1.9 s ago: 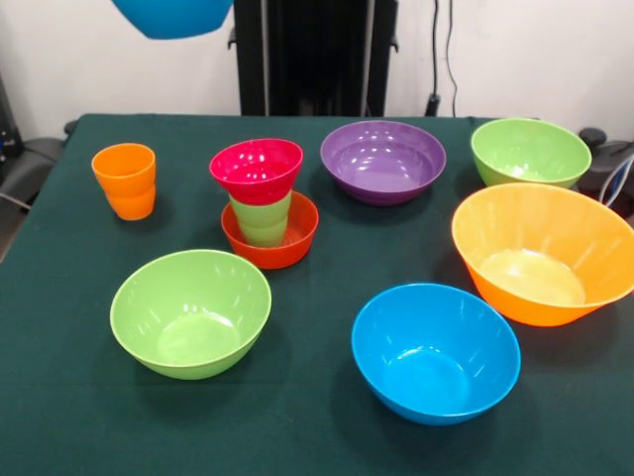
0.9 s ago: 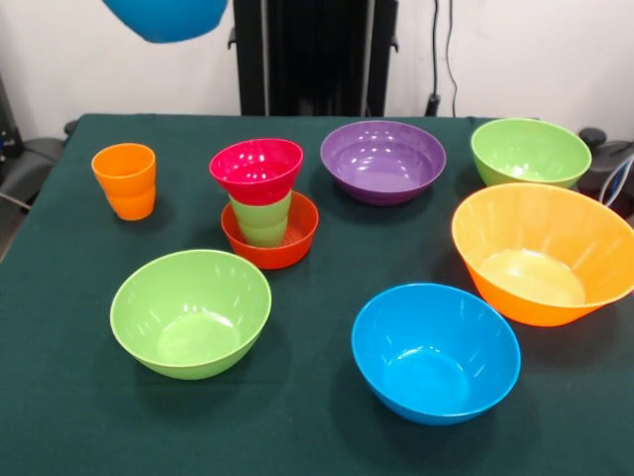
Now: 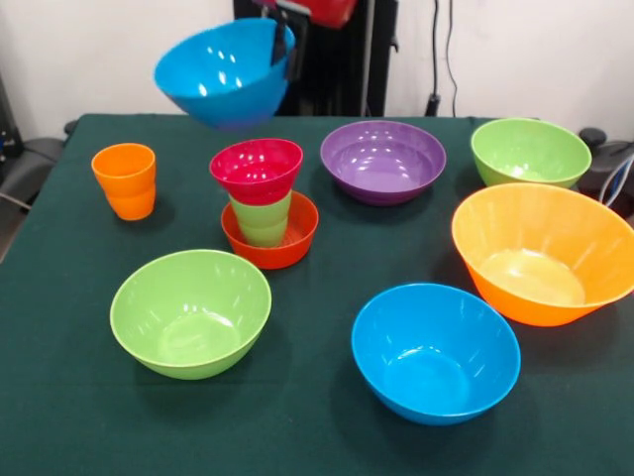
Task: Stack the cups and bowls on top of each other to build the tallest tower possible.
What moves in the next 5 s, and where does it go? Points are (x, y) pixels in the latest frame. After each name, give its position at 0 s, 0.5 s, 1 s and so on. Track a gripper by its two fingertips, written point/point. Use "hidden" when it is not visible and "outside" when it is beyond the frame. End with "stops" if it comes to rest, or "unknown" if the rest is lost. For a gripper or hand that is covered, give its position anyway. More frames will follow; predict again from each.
blue bowl: (225, 73) (258, 119) (254, 117) (227, 92) (214, 79) (211, 75) (221, 91) (231, 103) (237, 105) (233, 104) (231, 111)
gripper: (285, 74)/(285, 74) (324, 125)/(324, 125) (319, 125)/(319, 125) (294, 103)/(294, 103) (281, 89)/(281, 89) (278, 87)/(278, 87) (283, 104)/(283, 104) (296, 121)/(296, 121) (301, 123)/(301, 123) (296, 120)/(296, 120) (293, 126)/(293, 126)

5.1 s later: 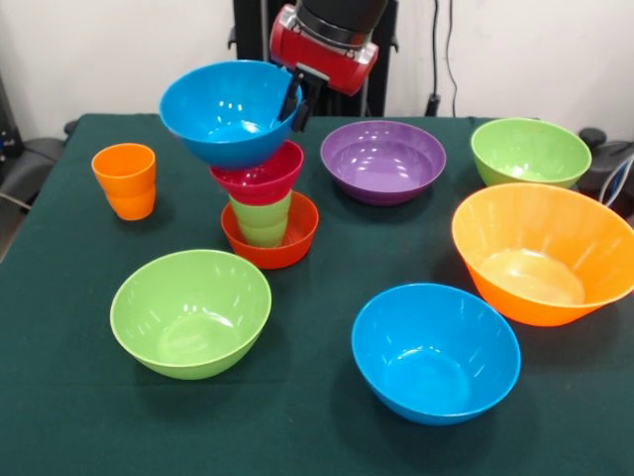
blue bowl: (231, 113) (234, 121) (240, 120) (249, 121) (257, 123) (261, 124) (268, 128) (268, 129) (262, 126) (251, 123) (246, 120)
small pink bowl: (257, 171) (252, 166) (254, 165) (261, 166) (268, 167) (271, 167) (275, 171) (274, 171) (269, 168) (260, 164) (255, 160)
green cup: (262, 213) (260, 210) (261, 210) (265, 211) (271, 211) (273, 212) (276, 214) (275, 213) (271, 211) (266, 209) (263, 206)
gripper: (294, 129)/(294, 129) (299, 139)/(299, 139) (302, 138)/(302, 138) (313, 139)/(313, 139) (320, 141)/(320, 141) (323, 142)/(323, 142) (332, 147)/(332, 147) (333, 149)/(333, 149) (327, 148)/(327, 148) (311, 143)/(311, 143) (305, 141)/(305, 141)

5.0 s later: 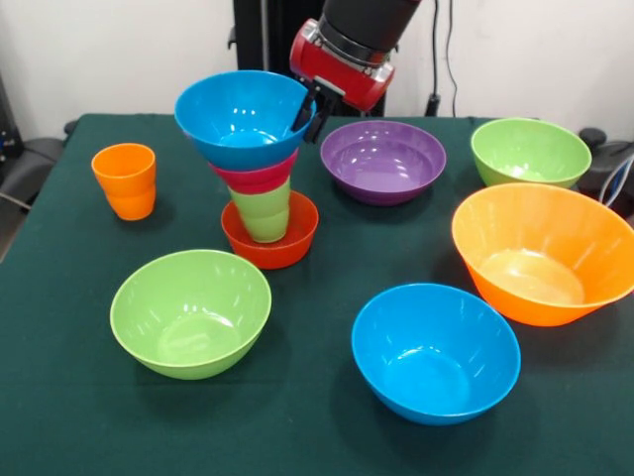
blue bowl: (246, 120) (247, 122) (240, 124) (243, 126) (250, 128) (250, 128) (250, 128) (250, 128) (254, 128) (263, 130) (263, 130)
small pink bowl: (255, 160) (255, 163) (251, 165) (253, 166) (259, 168) (259, 168) (259, 168) (259, 168) (263, 169) (270, 170) (270, 170)
gripper: (305, 141)/(305, 141) (306, 146)/(306, 146) (298, 146)/(298, 146) (301, 147)/(301, 147) (308, 149)/(308, 149) (308, 149)/(308, 149) (308, 149)/(308, 149) (309, 149)/(309, 149) (314, 149)/(314, 149) (331, 152)/(318, 145) (343, 156)/(311, 139)

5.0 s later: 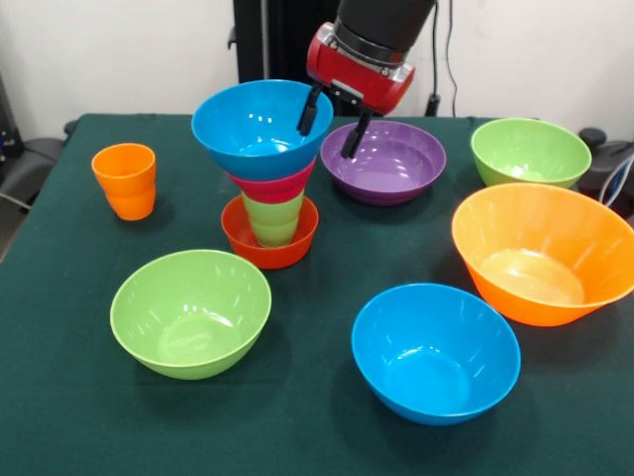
gripper: (344, 156)/(311, 139) (343, 157)/(311, 139) (341, 156)/(309, 138) (340, 155)/(308, 138) (340, 155)/(308, 138) (340, 155)/(308, 138) (344, 152)/(312, 135) (353, 144)/(320, 126) (348, 141)/(315, 123) (339, 136)/(306, 118) (336, 136)/(304, 117)

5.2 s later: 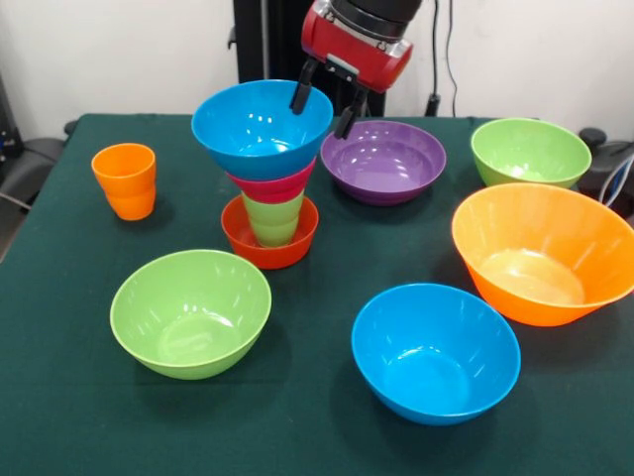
gripper: (336, 136)/(304, 118) (336, 136)/(304, 118) (337, 137)/(305, 118) (337, 139)/(305, 120) (346, 138)/(314, 120) (359, 126)/(326, 107) (358, 110)/(326, 90) (376, 92)/(343, 71) (430, 92)/(397, 72) (462, 119)/(425, 101) (478, 139)/(442, 123)

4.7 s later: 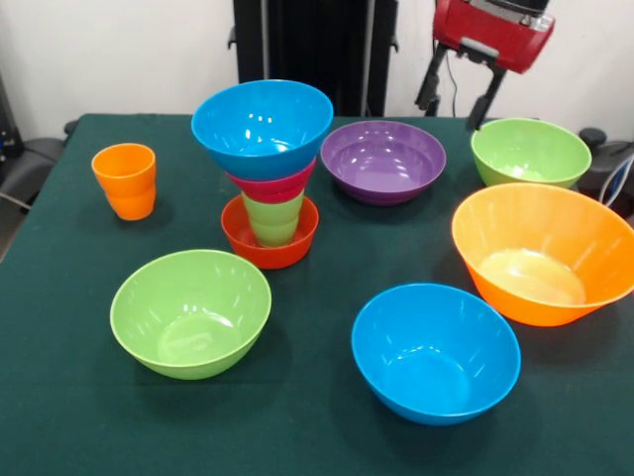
large orange bowl: (547, 253) (547, 253) (547, 253) (547, 253) (547, 253) (547, 253) (547, 253) (547, 253) (541, 245) (538, 240) (538, 240)
gripper: (469, 128)/(432, 112) (474, 142)/(439, 127) (468, 153)/(433, 138) (454, 162)/(420, 148) (438, 162)/(405, 148) (443, 170)/(408, 157) (479, 182)/(443, 171) (535, 203)/(498, 195) (512, 191)/(479, 183) (475, 130)/(443, 121) (450, 125)/(420, 115)

